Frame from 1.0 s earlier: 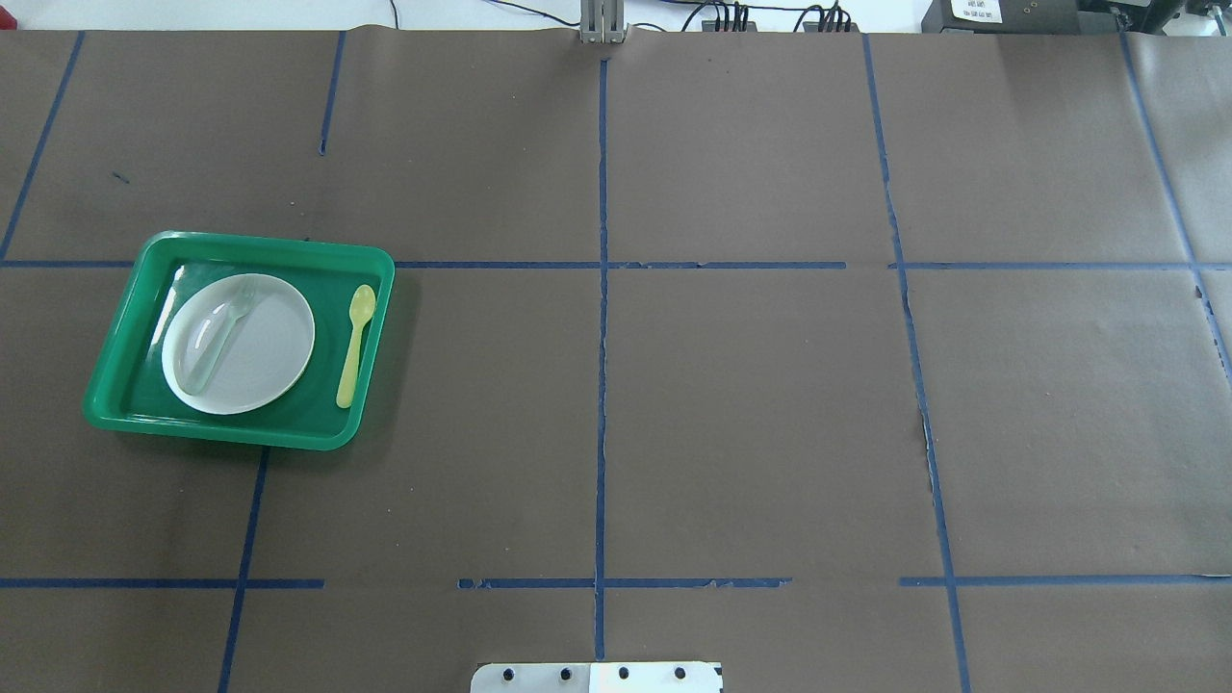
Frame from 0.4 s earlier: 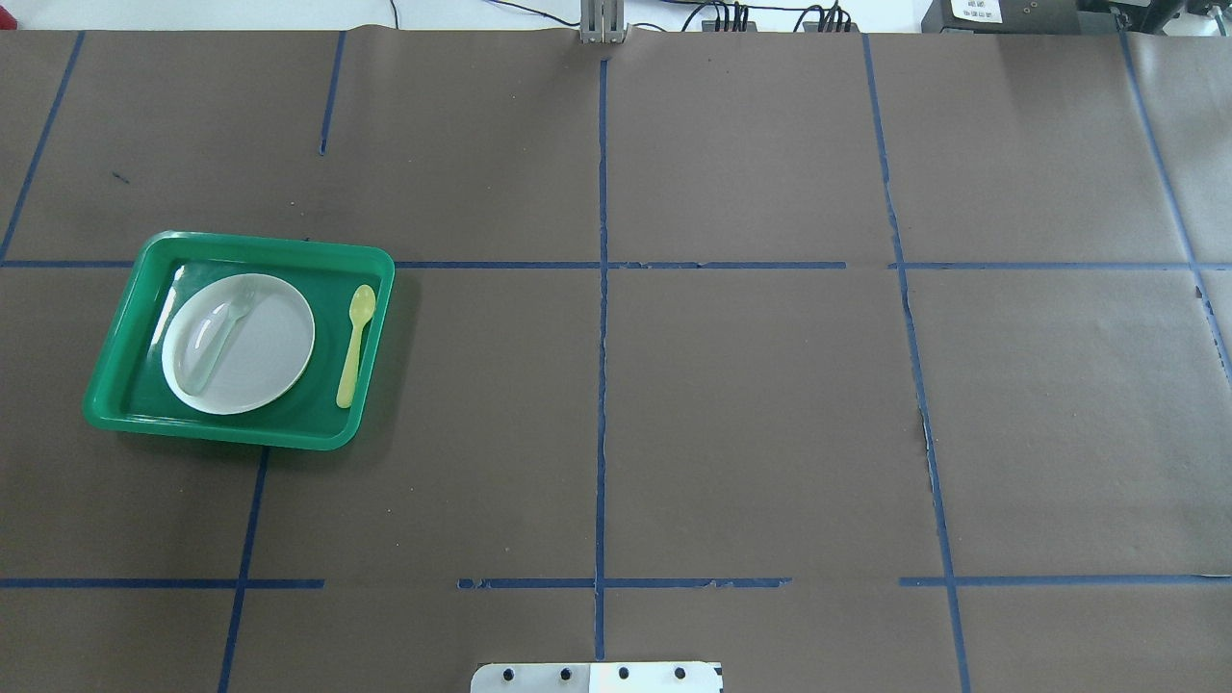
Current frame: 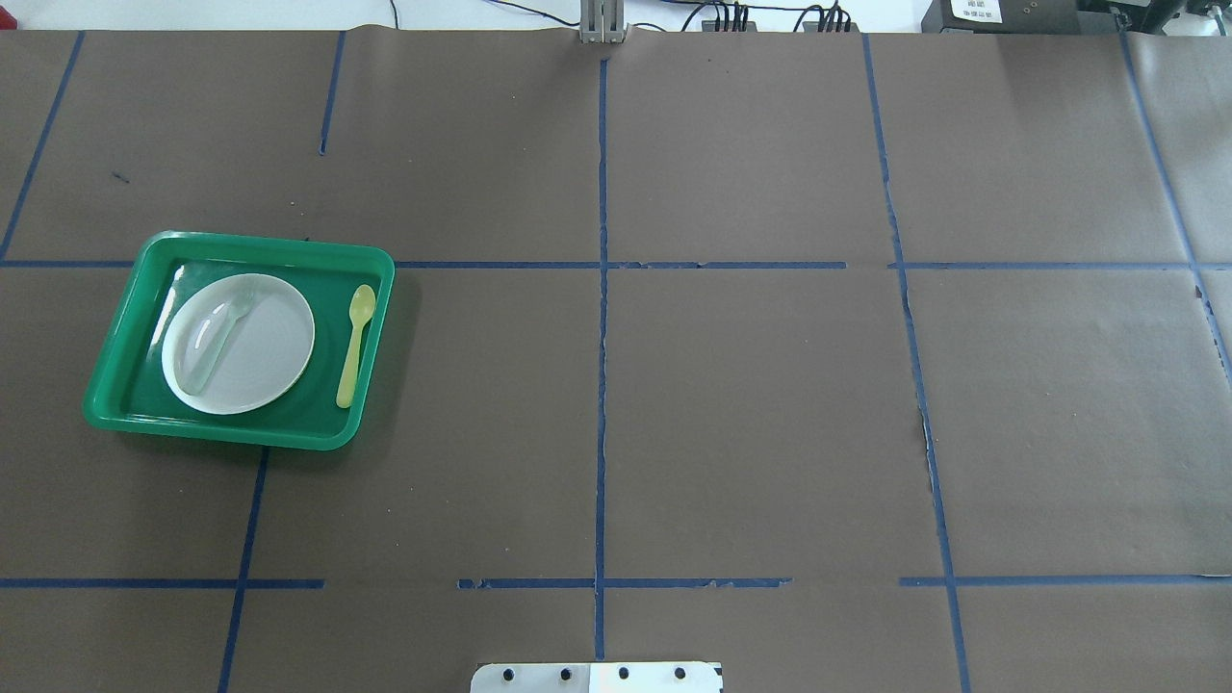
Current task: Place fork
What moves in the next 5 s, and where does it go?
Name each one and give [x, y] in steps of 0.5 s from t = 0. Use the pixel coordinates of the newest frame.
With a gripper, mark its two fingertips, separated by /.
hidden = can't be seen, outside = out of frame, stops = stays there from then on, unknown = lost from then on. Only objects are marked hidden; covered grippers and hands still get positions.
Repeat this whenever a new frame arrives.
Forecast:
pale green plastic fork: [221, 339] [221, 339] [221, 339] [221, 339] [221, 339] [226, 341] [240, 337] [228, 327] [214, 327] [186, 326] [185, 327]
white round plate: [239, 343] [239, 343] [239, 343] [239, 343] [239, 343] [244, 345] [263, 345] stops
robot's left gripper: outside outside/[77, 275] [96, 294]/[171, 298] [157, 320]/[228, 325] [189, 340]/[254, 344] [202, 344]/[259, 347] [221, 343]/[249, 344] [232, 344]/[238, 345] [226, 341]/[233, 342] [187, 338]/[193, 339] [156, 326]/[163, 327]

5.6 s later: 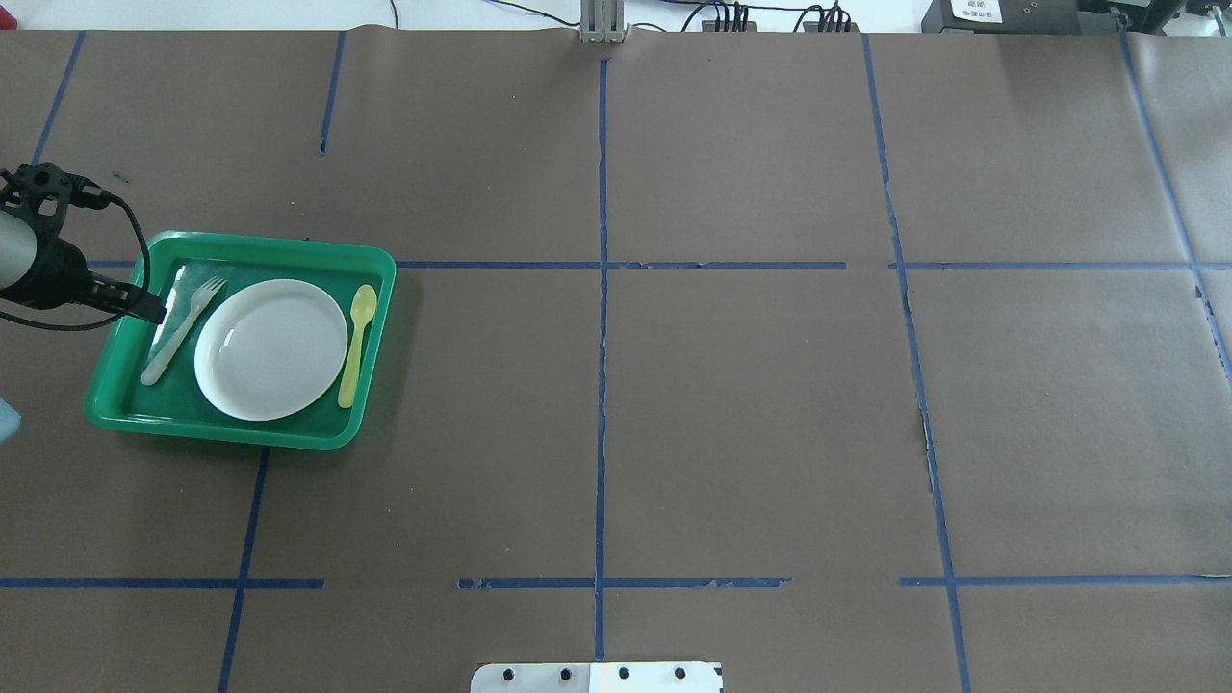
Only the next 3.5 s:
robot's left gripper: [115, 305]/[156, 315] [6, 239]/[68, 266] outside outside outside stops

